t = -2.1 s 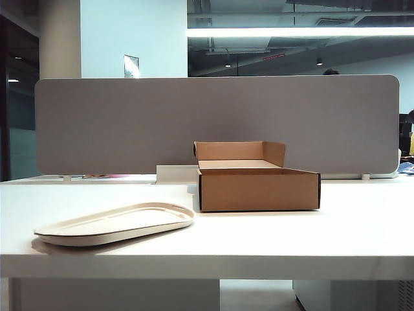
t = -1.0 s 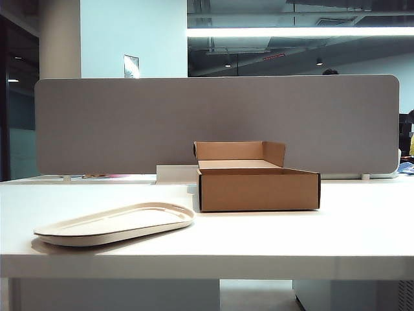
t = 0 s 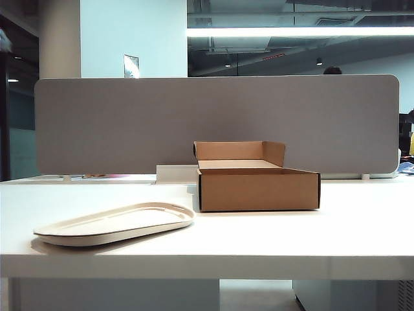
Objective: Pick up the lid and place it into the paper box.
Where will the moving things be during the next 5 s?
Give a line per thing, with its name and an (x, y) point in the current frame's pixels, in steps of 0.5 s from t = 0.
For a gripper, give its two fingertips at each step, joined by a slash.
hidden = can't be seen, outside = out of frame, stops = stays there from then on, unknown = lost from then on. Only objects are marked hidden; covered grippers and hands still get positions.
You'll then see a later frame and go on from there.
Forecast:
cream oval lid: (115, 224) (115, 224) (115, 224) (115, 224) (115, 224) (116, 224) (129, 219) (139, 213) (138, 216) (136, 220) (139, 220)
robot's left gripper: (2, 44)/(4, 42) (23, 139)/(49, 118) outside/(31, 150) (7, 209)/(44, 193) (20, 238)/(54, 223) (31, 241)/(45, 235) (35, 237)/(39, 235) (78, 159)/(81, 158) (88, 118)/(91, 117) (17, 207)/(51, 196) (41, 232)/(70, 219)

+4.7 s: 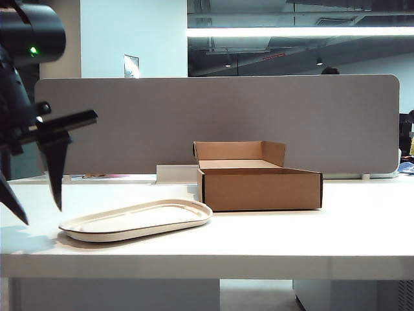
cream oval lid: (136, 220) (141, 220) (148, 220) (149, 192) (158, 138) (182, 108) (216, 119) (230, 145) (243, 173) (249, 187) (249, 187)
robot's left gripper: (25, 221)/(57, 209) (47, 241)/(74, 228) (70, 237)/(77, 234) (67, 215)/(71, 213) (82, 127)/(85, 125) (126, 103)/(129, 101) (163, 118)/(165, 117) (199, 133)/(201, 132) (207, 158)/(213, 156) (196, 129)/(216, 125) (158, 25)/(161, 24)

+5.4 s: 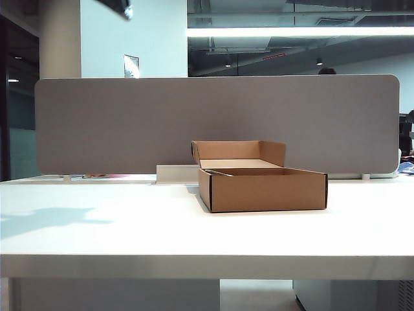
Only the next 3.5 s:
robot's left gripper: (126, 18)/(128, 18) (74, 32)/(76, 32) outside outside outside outside outside outside

